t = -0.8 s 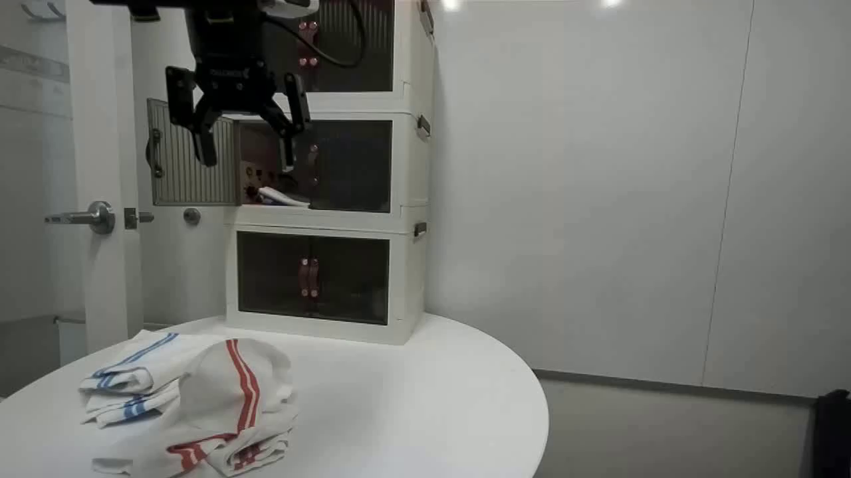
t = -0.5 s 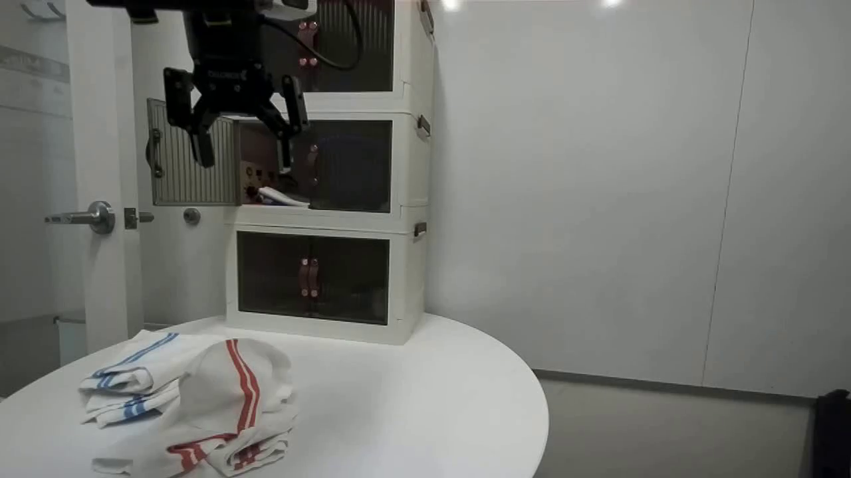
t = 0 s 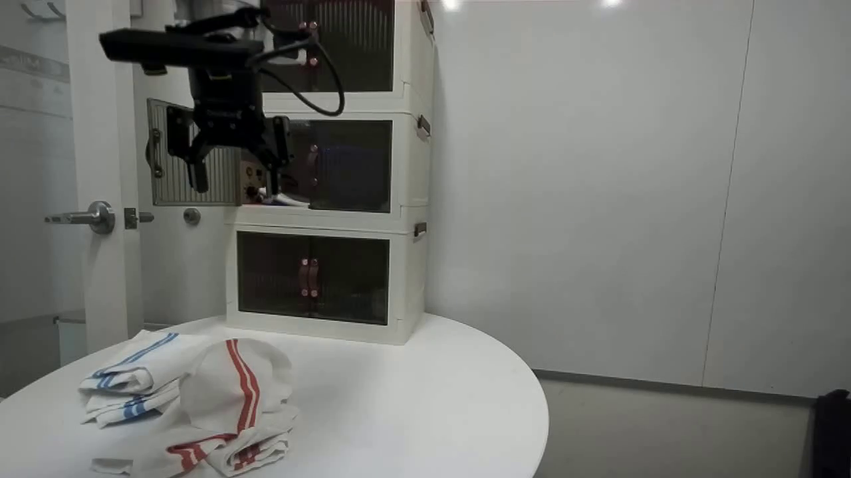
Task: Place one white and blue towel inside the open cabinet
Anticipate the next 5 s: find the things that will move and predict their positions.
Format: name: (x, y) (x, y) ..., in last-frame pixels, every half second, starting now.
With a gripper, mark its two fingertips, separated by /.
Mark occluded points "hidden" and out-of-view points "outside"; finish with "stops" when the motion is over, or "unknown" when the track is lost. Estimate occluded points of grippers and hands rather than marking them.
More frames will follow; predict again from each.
white towel with blue stripes: (142, 364) (142, 364) (142, 364) (142, 364) (139, 367) (137, 369) (142, 364) (182, 335) (230, 289) (265, 235) (275, 181)
gripper: (270, 200)/(205, 195) (258, 251)/(201, 248) (245, 293)/(192, 291) (228, 330)/(175, 328) (206, 354)/(152, 355) (184, 360)/(155, 362) (181, 355)/(174, 356) (208, 318)/(201, 318) (239, 269)/(233, 269) (272, 218)/(266, 218) (283, 166)/(278, 167)

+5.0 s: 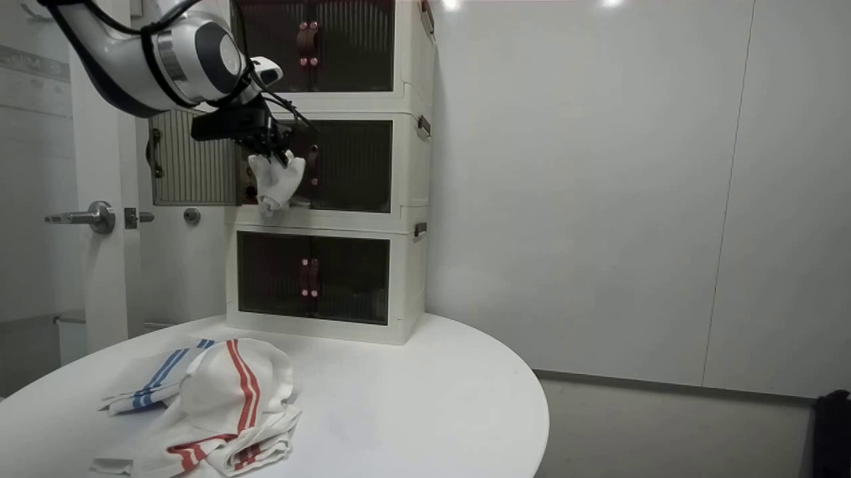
white towel with blue stripes: (275, 181) (282, 177) (289, 175) (293, 180) (294, 182) (294, 186) (296, 191) stops
gripper: (283, 166)/(278, 167) (283, 142)/(279, 142) (296, 157)/(292, 157) (305, 162)/(301, 163) (306, 163)/(302, 164) (315, 171)/(295, 175) (320, 163)/(291, 171) (291, 161)/(259, 171) (263, 167)/(222, 174) (264, 144)/(217, 151) (224, 138)/(171, 140)

